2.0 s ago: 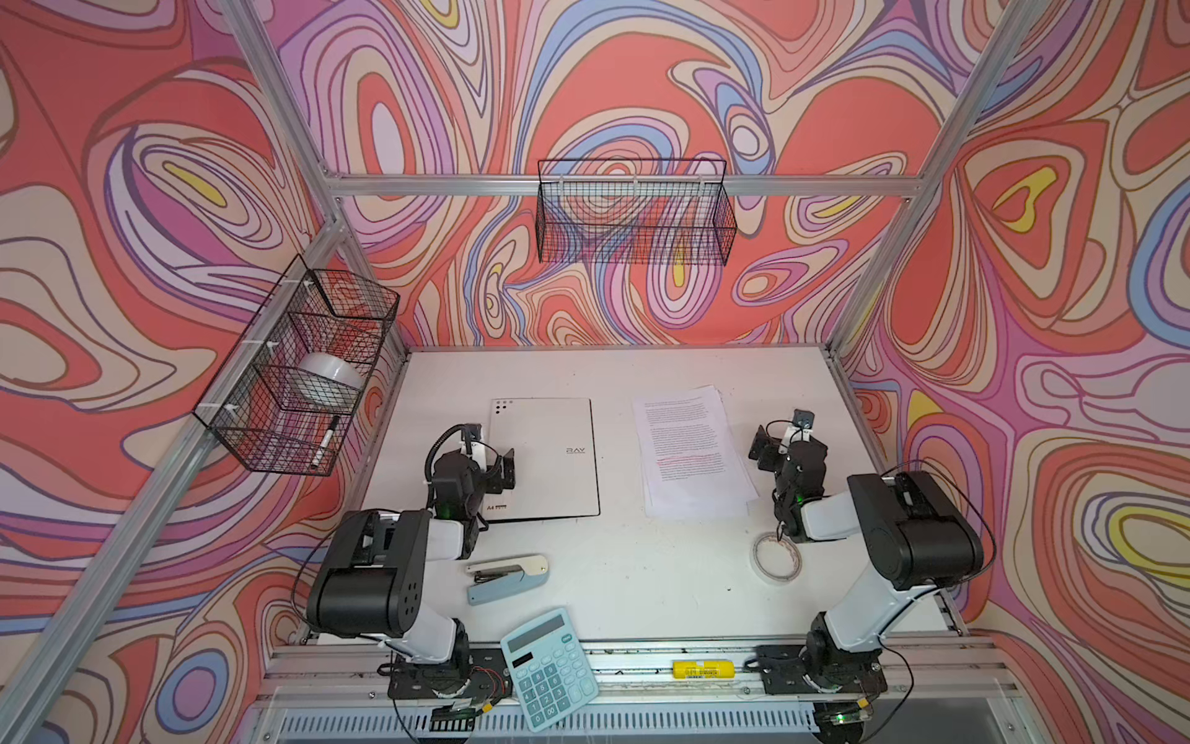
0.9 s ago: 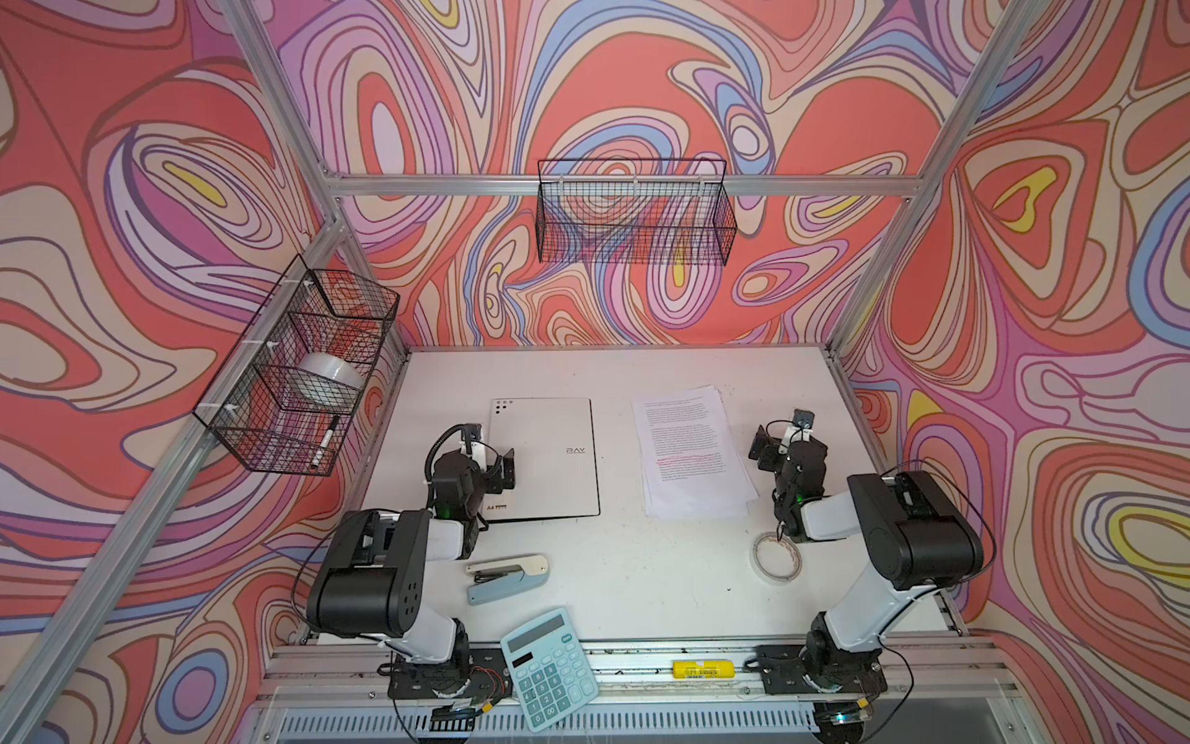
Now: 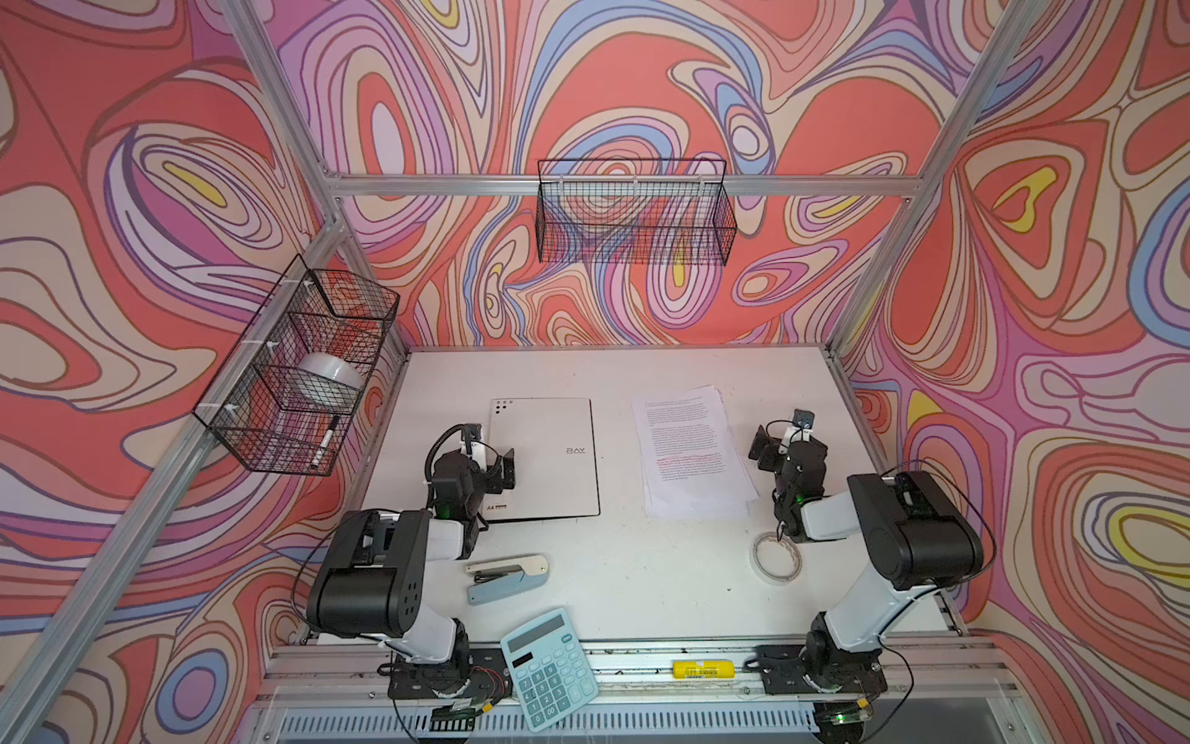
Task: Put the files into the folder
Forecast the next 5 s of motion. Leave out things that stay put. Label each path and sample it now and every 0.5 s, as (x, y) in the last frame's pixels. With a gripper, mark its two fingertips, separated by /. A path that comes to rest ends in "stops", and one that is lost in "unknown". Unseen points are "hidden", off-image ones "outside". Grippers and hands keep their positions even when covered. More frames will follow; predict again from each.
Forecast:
robot's left gripper: (467, 449)/(511, 452) (467, 449)/(511, 452) (478, 427)/(522, 436) (526, 435)/(555, 473) (520, 467)/(528, 515) (522, 478)/(528, 525) (522, 480)/(528, 526) (522, 472)/(530, 517) (520, 463)/(530, 505) (515, 456)/(529, 496) (511, 450)/(528, 488)
robot's right gripper: (760, 428)/(804, 436) (760, 429)/(804, 437) (768, 418)/(814, 426) (761, 402)/(804, 416) (718, 420)/(750, 435) (700, 419)/(730, 433) (695, 417)/(724, 431) (687, 420)/(715, 433) (676, 422)/(704, 434) (653, 429)/(678, 439) (624, 449)/(646, 458)

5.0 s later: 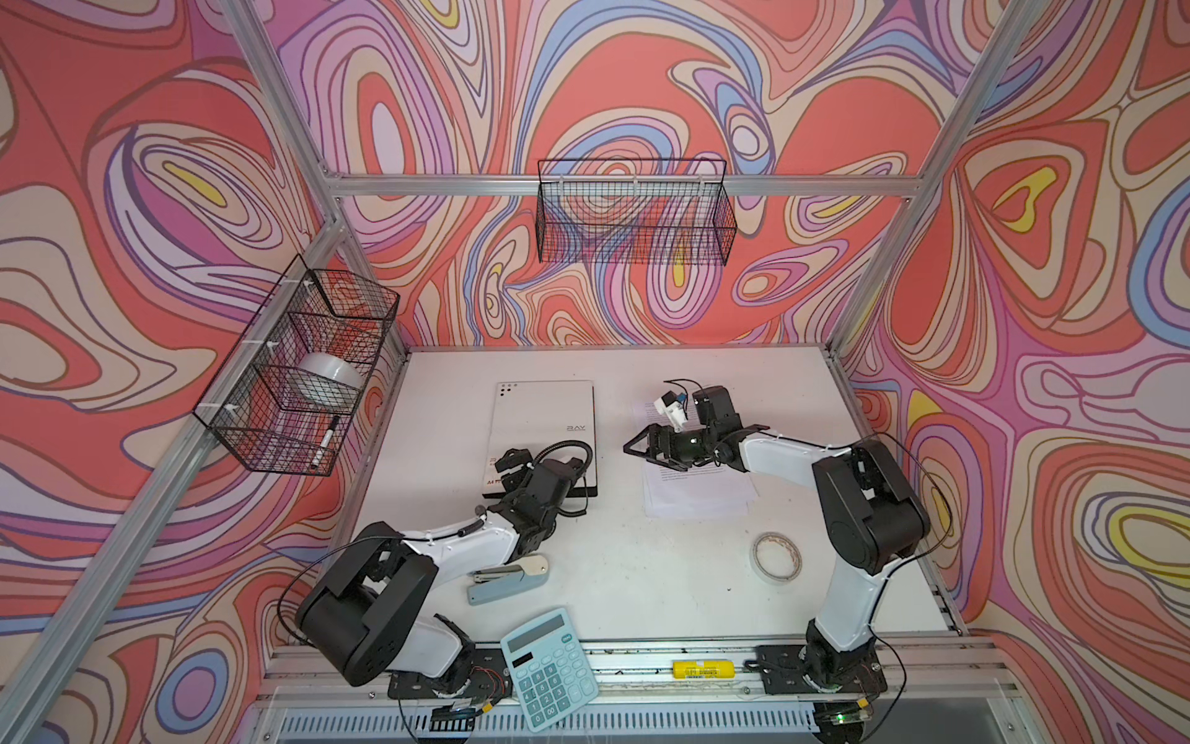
robot's left gripper: (511, 450)/(528, 488) (509, 450)/(527, 487) (508, 451)/(528, 486) (503, 452)/(527, 490) (473, 418)/(514, 449) (514, 369)/(560, 379) (518, 383)/(563, 386) (512, 387)/(539, 390) (508, 380)/(510, 380) (490, 379)/(491, 379) (490, 394)/(491, 394)
robot's right gripper: (624, 449)/(646, 458) (594, 449)/(612, 460) (577, 443)/(590, 457) (574, 430)/(581, 447) (571, 429)/(579, 448) (546, 417)/(556, 431) (532, 395)/(538, 408) (530, 396)/(535, 411) (530, 398)/(536, 412) (540, 427)/(563, 433) (559, 438)/(585, 436)

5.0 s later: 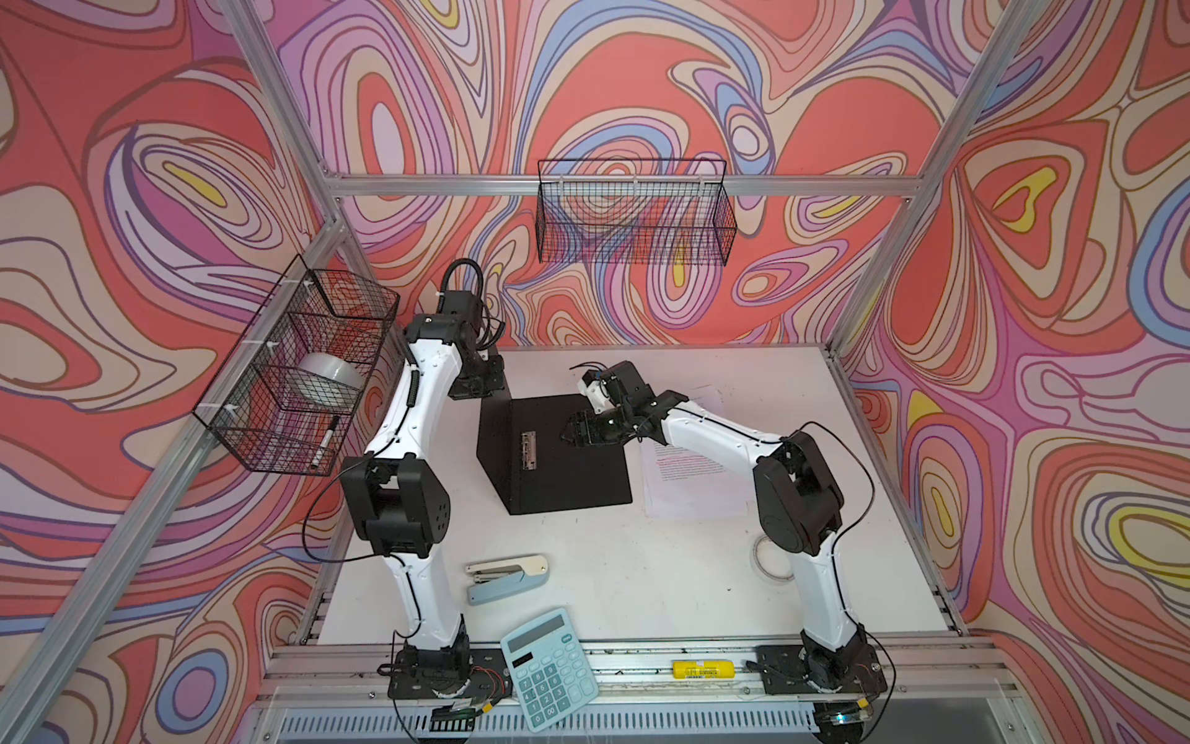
robot's right gripper: (559, 438)/(585, 436) (554, 465)/(577, 459) (549, 481)/(564, 477) (548, 480)/(557, 478) stops

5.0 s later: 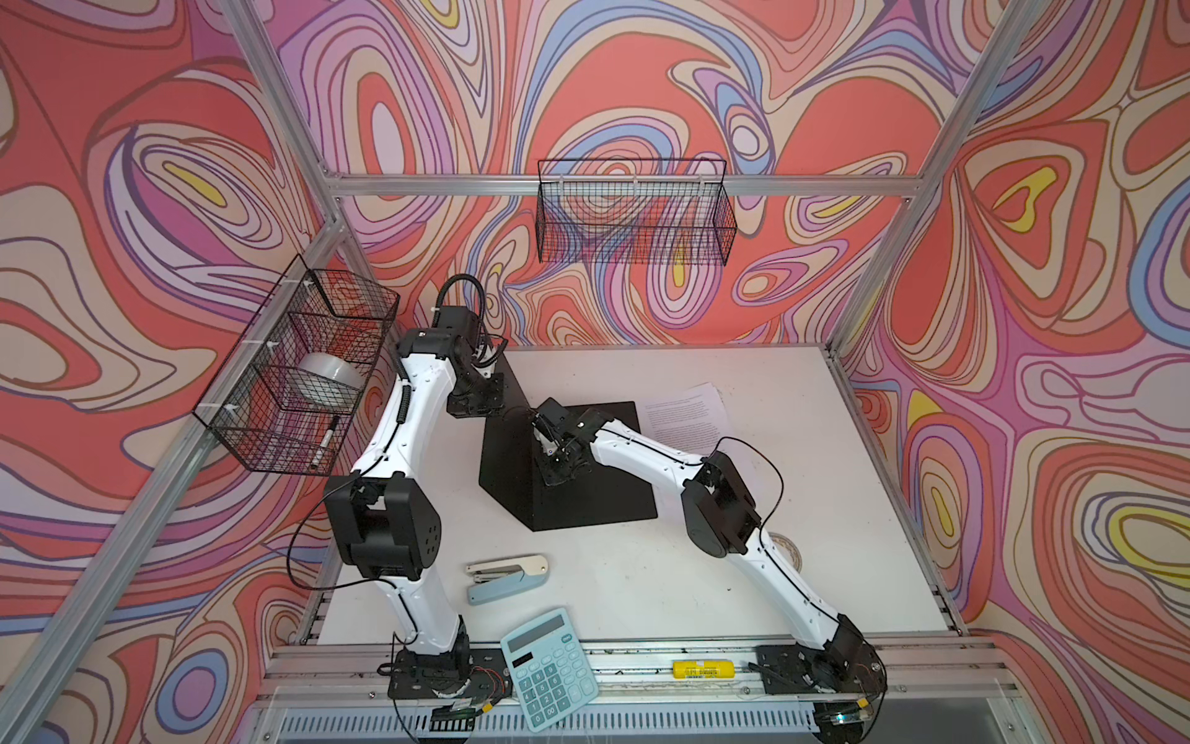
robot's right gripper: (552, 480)/(552, 480) (551, 480)/(551, 479) (550, 479)/(551, 479) (548, 479)/(550, 479) (547, 479)/(548, 479) (548, 479)/(549, 479) (552, 477)/(553, 477) (555, 475)/(555, 475) (558, 468)/(559, 468) (563, 465)/(564, 465) (576, 454)/(585, 452)

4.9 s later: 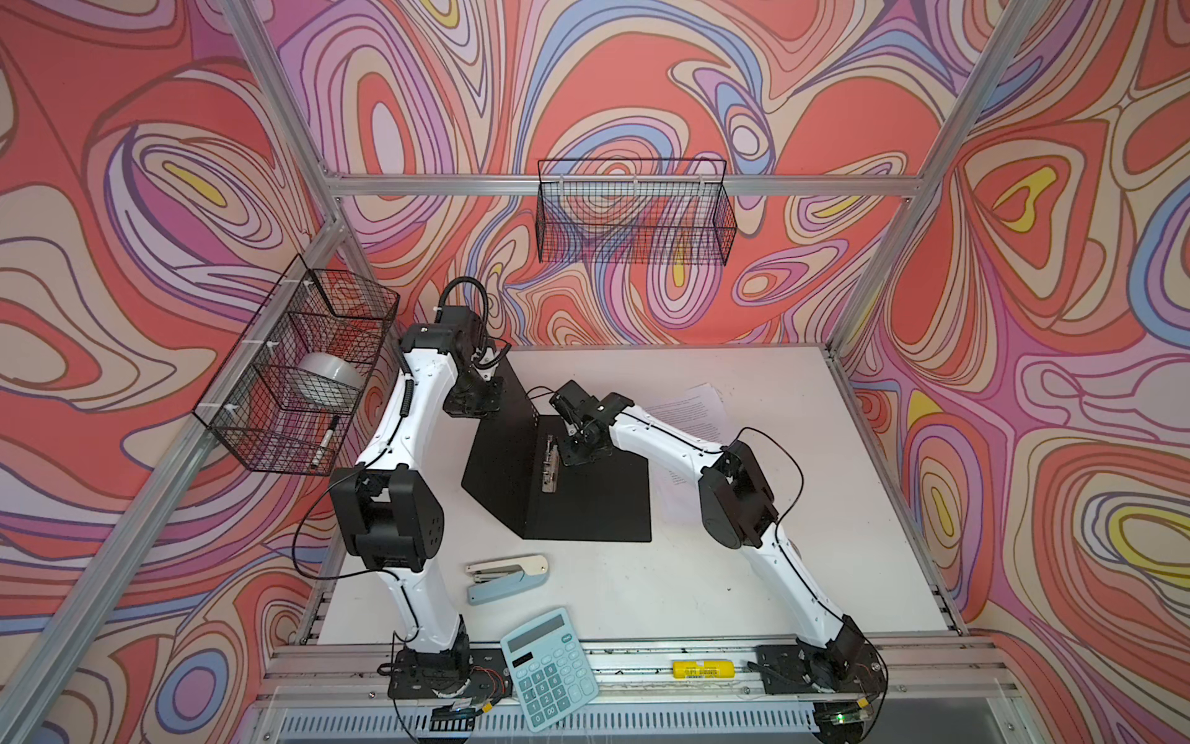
robot's left gripper: (493, 417)/(494, 417) (460, 416)/(492, 417) (441, 408)/(488, 414) (442, 403)/(490, 409) (458, 404)/(505, 408) (481, 379)/(529, 389) (563, 387)/(606, 401) (602, 423)/(642, 436) (635, 459)/(674, 471) (650, 468)/(689, 479) (650, 477)/(689, 488)
robot's right gripper: (570, 458)/(578, 456) (577, 460)/(590, 459) (554, 464)/(569, 466) (548, 464)/(560, 465) (545, 459)/(554, 461) (565, 437)/(585, 439) (708, 396)/(730, 406) (737, 427)/(758, 438) (742, 454)/(761, 467) (744, 465)/(762, 477) (751, 459)/(768, 471)

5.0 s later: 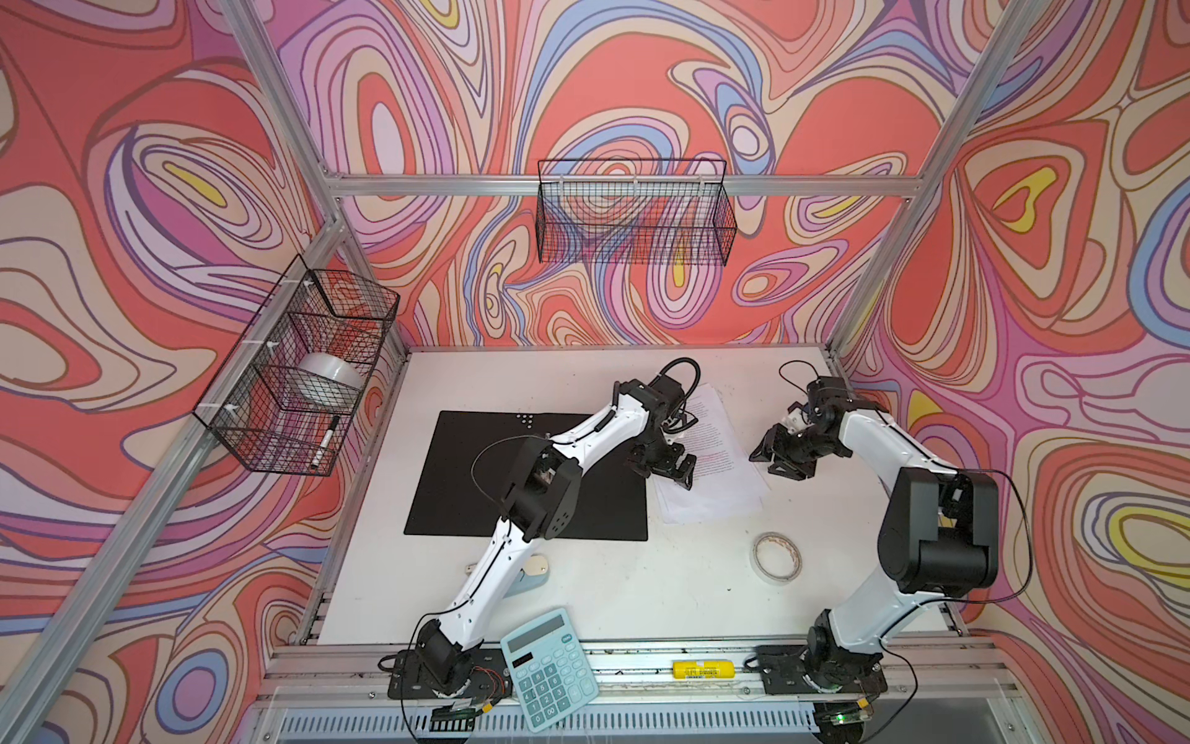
robot's left gripper: (650, 477)/(689, 488) (651, 475)/(690, 486) (653, 471)/(691, 484) (652, 471)/(690, 484) (650, 467)/(688, 483) (651, 464)/(688, 481) (658, 457)/(693, 474) stops
robot's right gripper: (751, 459)/(768, 471) (745, 477)/(763, 490) (744, 480)/(762, 493) (745, 476)/(762, 488) (750, 459)/(769, 471) (746, 447)/(763, 459) (738, 442)/(750, 453) (745, 451)/(757, 463) (742, 448)/(754, 460) (740, 450)/(749, 461) (737, 452)/(744, 463)

